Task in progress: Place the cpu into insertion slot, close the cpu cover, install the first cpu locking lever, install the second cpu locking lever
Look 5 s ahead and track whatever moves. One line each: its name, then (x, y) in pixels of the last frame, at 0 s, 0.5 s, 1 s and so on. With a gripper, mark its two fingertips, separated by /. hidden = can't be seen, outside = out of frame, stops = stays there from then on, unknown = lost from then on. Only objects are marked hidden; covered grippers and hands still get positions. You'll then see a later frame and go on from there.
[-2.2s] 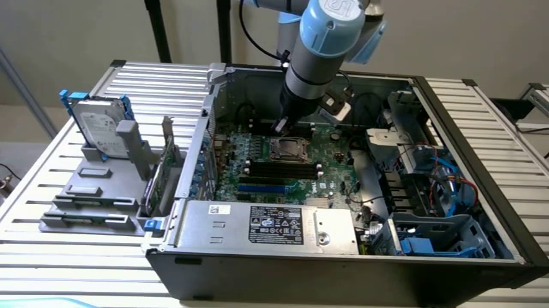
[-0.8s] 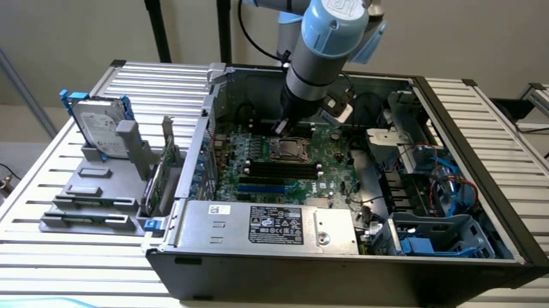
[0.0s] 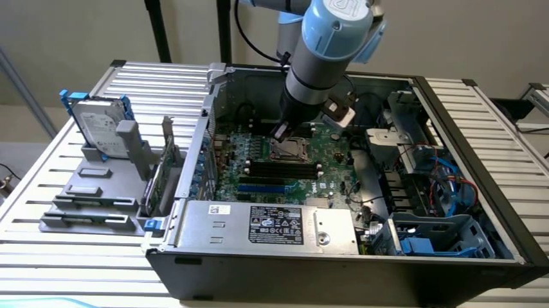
gripper: (285, 139)/(286, 139) (284, 141)/(284, 141) (283, 142)/(284, 142) (284, 143)/(284, 143) (281, 146)/(281, 145) (278, 146)/(278, 146) (274, 148)/(275, 147) (274, 150)/(274, 149) (272, 152)/(272, 152) (270, 153)/(270, 153) (268, 154)/(269, 154)

